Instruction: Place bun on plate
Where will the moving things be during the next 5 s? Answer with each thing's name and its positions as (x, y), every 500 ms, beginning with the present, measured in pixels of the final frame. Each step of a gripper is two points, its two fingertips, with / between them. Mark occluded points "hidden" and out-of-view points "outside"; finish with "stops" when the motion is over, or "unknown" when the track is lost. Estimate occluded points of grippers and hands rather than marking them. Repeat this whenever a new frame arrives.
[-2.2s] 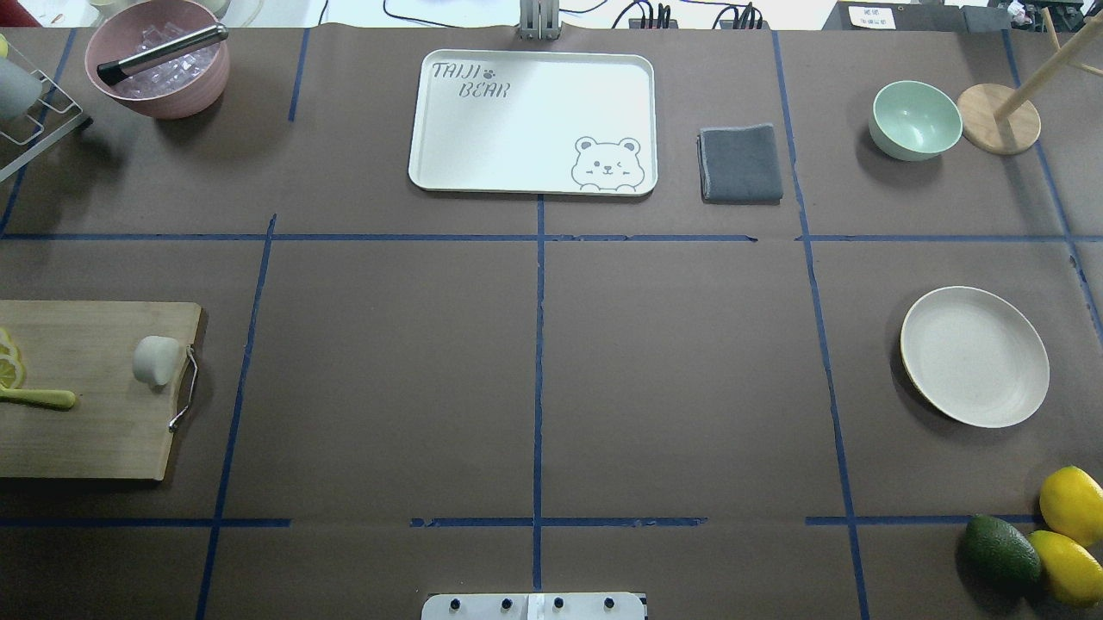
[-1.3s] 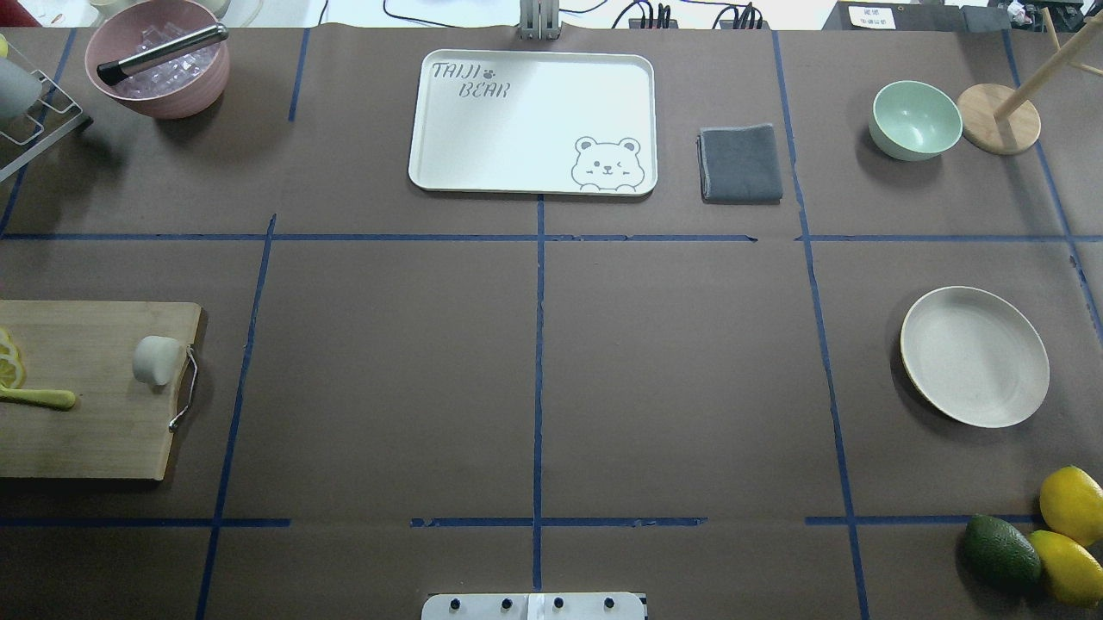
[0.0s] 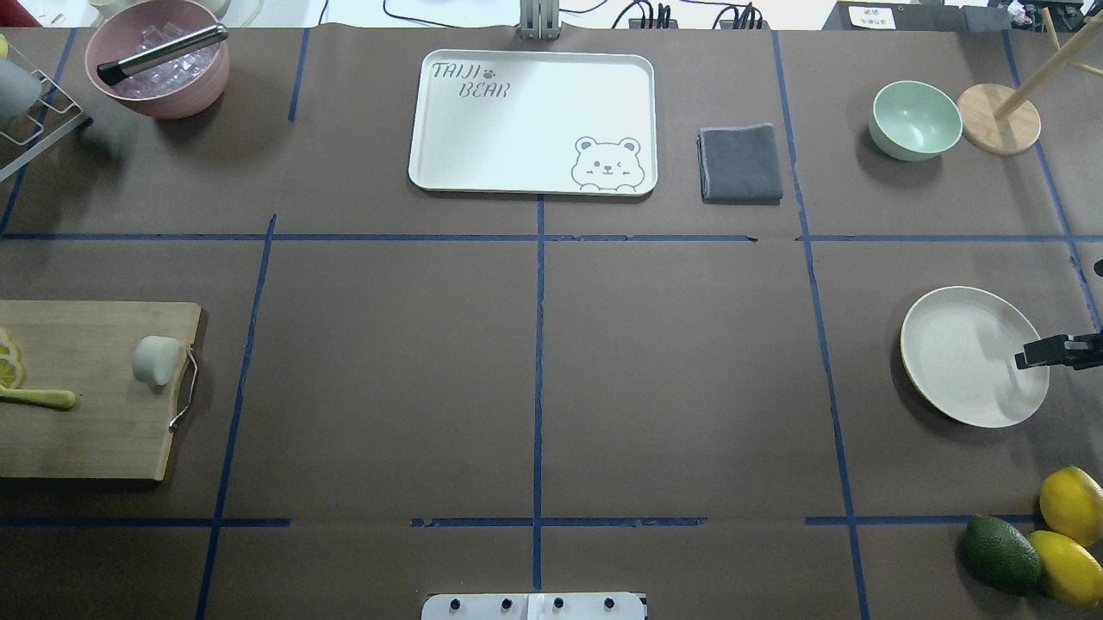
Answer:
round white plate: (974, 356) (977, 360) (964, 349) (912, 320) (746, 270) (660, 295) (574, 319) (534, 331) stops
robot's left gripper: outside outside outside outside outside outside outside outside outside outside/(57, 260) (64, 311)/(136, 308)
robot's right gripper: (1013, 361)/(1068, 362) (1023, 363)/(1036, 363) (1026, 356)/(1031, 356) (981, 306)/(983, 306) (797, 280)/(799, 281) (635, 323)/(637, 324) (598, 340)/(601, 341) (588, 332)/(612, 340) (601, 290)/(660, 311) (674, 259)/(740, 263) (811, 225)/(876, 221)

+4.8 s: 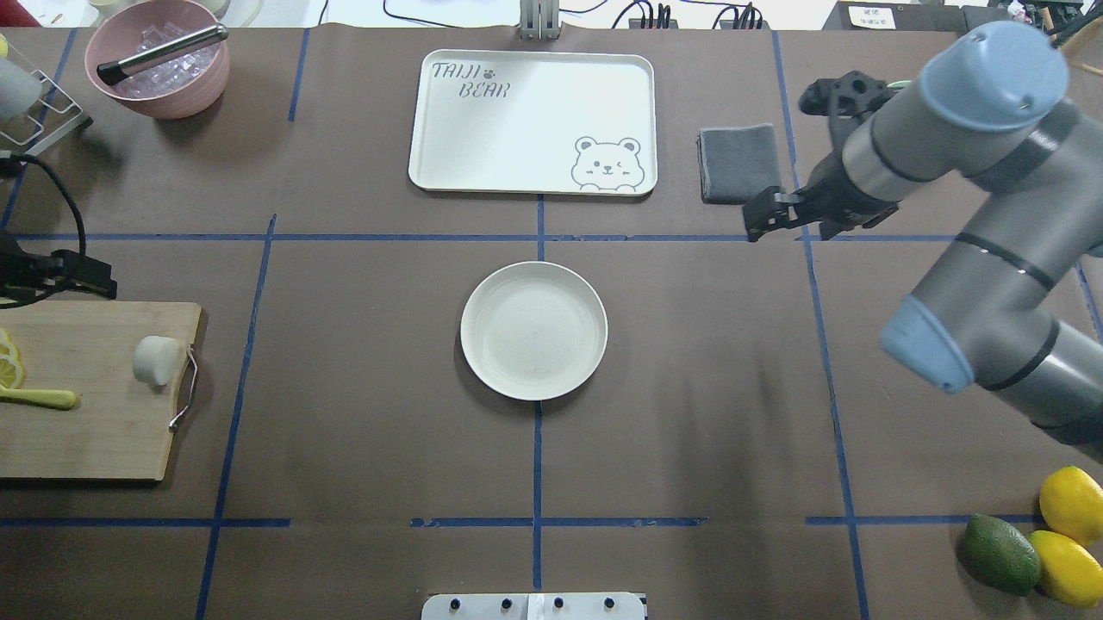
white bun: (157, 360) (157, 360) (157, 360) (157, 360) (157, 360) (157, 360) (150, 360) (172, 357) (333, 343) hidden hidden
robot's left gripper: (31, 292)/(108, 289) (91, 328)/(158, 324) (107, 356)/(172, 353) (114, 363)/(175, 361) (128, 364)/(169, 362) (137, 363)/(163, 362) (132, 364)/(149, 364) (161, 359)/(178, 357) (345, 343)/(363, 341) (498, 351)/(514, 348) (526, 338)/(540, 336)
robot's right gripper: (743, 238)/(809, 237) (887, 219)/(950, 212) (971, 224)/(1033, 214) (989, 227)/(1052, 217) (992, 225)/(1055, 215) (995, 225)/(1057, 216) (1008, 220)/(1070, 213) (1055, 228)/outside outside outside outside

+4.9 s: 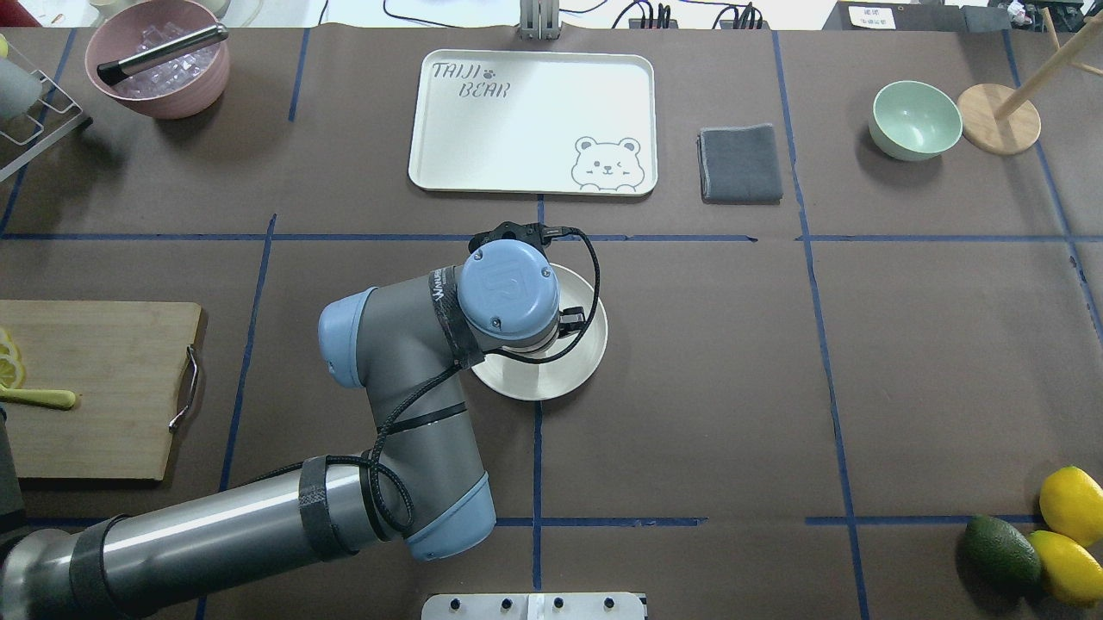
robot's left gripper: (524, 340)/(539, 337) (526, 337)/(542, 334) (506, 340)/(557, 331) (491, 328)/(557, 321) (353, 299)/(427, 302) (161, 237)/(238, 251) outside outside outside outside outside

